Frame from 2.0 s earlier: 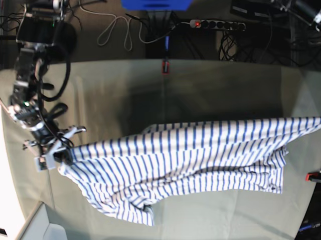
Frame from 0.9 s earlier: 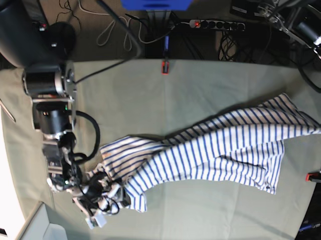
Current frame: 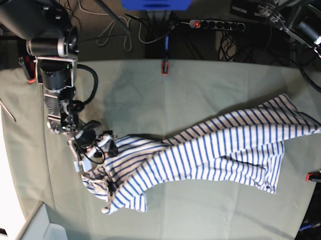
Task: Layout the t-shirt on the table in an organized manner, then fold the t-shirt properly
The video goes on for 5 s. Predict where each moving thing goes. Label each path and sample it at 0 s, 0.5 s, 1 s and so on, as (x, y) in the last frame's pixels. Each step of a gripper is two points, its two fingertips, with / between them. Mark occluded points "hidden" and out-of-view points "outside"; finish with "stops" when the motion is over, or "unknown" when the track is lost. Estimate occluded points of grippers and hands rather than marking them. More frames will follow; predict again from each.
blue-and-white striped t-shirt: (204, 155) (201, 152) (174, 139) (169, 129) (168, 126) (168, 154) (164, 189) (157, 224) (150, 223) (137, 189) (142, 151)
robot's left gripper: outside outside (314, 101)/(314, 102) (317, 84)/(317, 85) (319, 72)/(319, 73) (315, 157)/(315, 157) outside outside outside (293, 186)/(293, 186) (296, 102)/(296, 103)
robot's right gripper: (116, 153)/(102, 154) (98, 154)/(97, 154) (53, 113)/(51, 113) (19, 88)/(18, 88) (22, 79)/(21, 79) (19, 149)/(18, 149) (23, 239)/(21, 239) outside outside outside (5, 96)/(4, 96)

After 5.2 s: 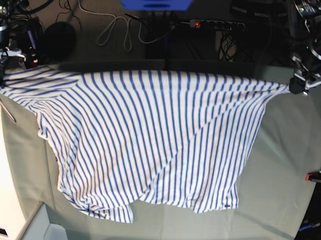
blue-and-white striped t-shirt: (144, 136) (135, 127) (135, 127) (135, 127) (135, 127) (135, 127) (134, 129) (130, 135) (133, 139) (136, 144) (136, 145)
robot's left gripper: (296, 89)/(296, 90) (310, 74)/(310, 74) (287, 78)/(287, 78) (233, 93)/(233, 93) (208, 99)/(208, 99) (211, 92)/(208, 105) (208, 98)/(207, 99) (228, 171)/(228, 172) (231, 176)/(231, 177) (250, 133)/(246, 141) (237, 101)/(233, 109)
robot's right gripper: outside outside outside (8, 94)/(7, 93) (6, 92)/(5, 91) (7, 92)/(6, 92) (7, 92)/(6, 92) (14, 109)/(13, 109) (34, 129)/(33, 129) (35, 130)/(34, 130) (37, 125)/(35, 125)

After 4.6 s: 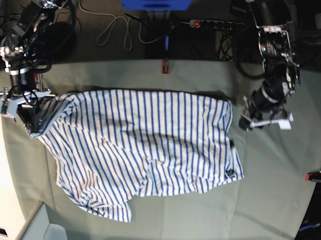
blue-and-white striped t-shirt: (136, 145) (136, 145) (137, 144) (139, 141) (144, 145) (147, 178) (154, 211) (150, 222) (148, 203) (157, 165) (155, 145)
robot's left gripper: (249, 121)/(245, 129) (235, 101)/(231, 109) (234, 106)/(233, 106) (263, 101)/(262, 102) (286, 113)/(286, 114) (284, 217)/(283, 217) outside outside outside (287, 126)/(287, 127) (301, 98)/(300, 98)
robot's right gripper: (36, 130)/(34, 129) (37, 122)/(36, 122) (37, 120)/(35, 120) (24, 107)/(23, 107) (24, 116)/(23, 116) (28, 228)/(27, 228) outside outside (17, 228)/(16, 228) (40, 127)/(39, 128) (17, 87)/(16, 87)

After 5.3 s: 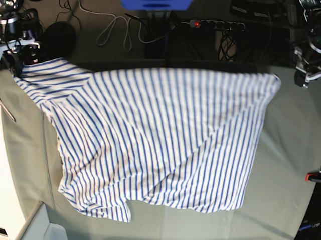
blue-and-white striped t-shirt: (152, 138) (153, 134) (153, 133) (153, 133) (153, 133) (154, 133) (154, 133) (151, 138) (150, 149) (149, 160) (148, 162)
robot's left gripper: (301, 82)/(301, 82) (297, 91)/(297, 91) (274, 76)/(269, 94) (258, 63)/(247, 81) (257, 62)/(246, 80) (251, 63)/(248, 69) (256, 69)/(255, 70) (268, 96)/(268, 97) (267, 135)/(266, 136) (263, 157)/(262, 158) (262, 172)/(262, 173)
robot's right gripper: (18, 73)/(17, 73) (25, 74)/(24, 73) (24, 77)/(23, 76) (24, 76)/(23, 76) (25, 75)/(24, 75) (25, 76)/(24, 76) (25, 77)/(24, 77) (20, 91)/(19, 91) (23, 122)/(22, 122) (35, 150)/(34, 149) (36, 166)/(35, 166)

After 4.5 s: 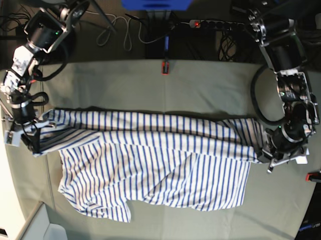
blue-and-white striped t-shirt: (148, 161) (148, 162) (148, 163) (148, 163) (148, 163) (150, 162) (154, 160) (156, 160) (158, 159) stops
robot's left gripper: (263, 158)/(262, 159) (262, 172)/(261, 174) (261, 168)/(259, 174) (265, 142)/(256, 159) (254, 128)/(244, 143) (256, 142)/(255, 143) (271, 142)/(271, 143) (272, 143)/(271, 144) (278, 145)/(277, 146) (277, 143)/(277, 144) (283, 143)/(282, 144)
robot's right gripper: (37, 150)/(36, 150) (36, 166)/(35, 166) (49, 165)/(36, 163) (40, 154)/(23, 153) (51, 129)/(34, 128) (55, 126)/(38, 125) (56, 123)/(41, 121) (53, 118)/(52, 118) (31, 115)/(30, 115) (64, 117)/(51, 116) (60, 112)/(60, 112)

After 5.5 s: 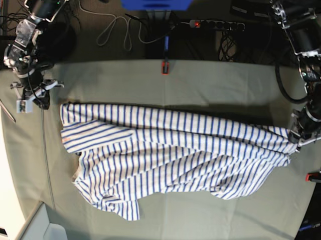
blue-and-white striped t-shirt: (167, 153) (167, 150) (166, 149) (163, 143) (160, 145) (162, 134) (164, 122) (164, 120) stops
robot's left gripper: (293, 140)/(293, 141) (293, 130)/(292, 131) (291, 127)/(291, 128) (293, 128)/(292, 129) (291, 131)/(291, 132) (293, 92)/(292, 93) (287, 82)/(287, 83) (289, 78)/(286, 85) (300, 86)/(298, 94) (300, 136)/(297, 154) (280, 151)/(266, 163)
robot's right gripper: (49, 107)/(48, 107) (67, 105)/(57, 106) (78, 109)/(68, 109) (52, 122)/(50, 123) (42, 112)/(40, 113) (53, 79)/(51, 79) (57, 68)/(56, 68) (54, 66)/(44, 67) (41, 71)/(31, 70) (36, 92)/(26, 91) (36, 94)/(26, 93)

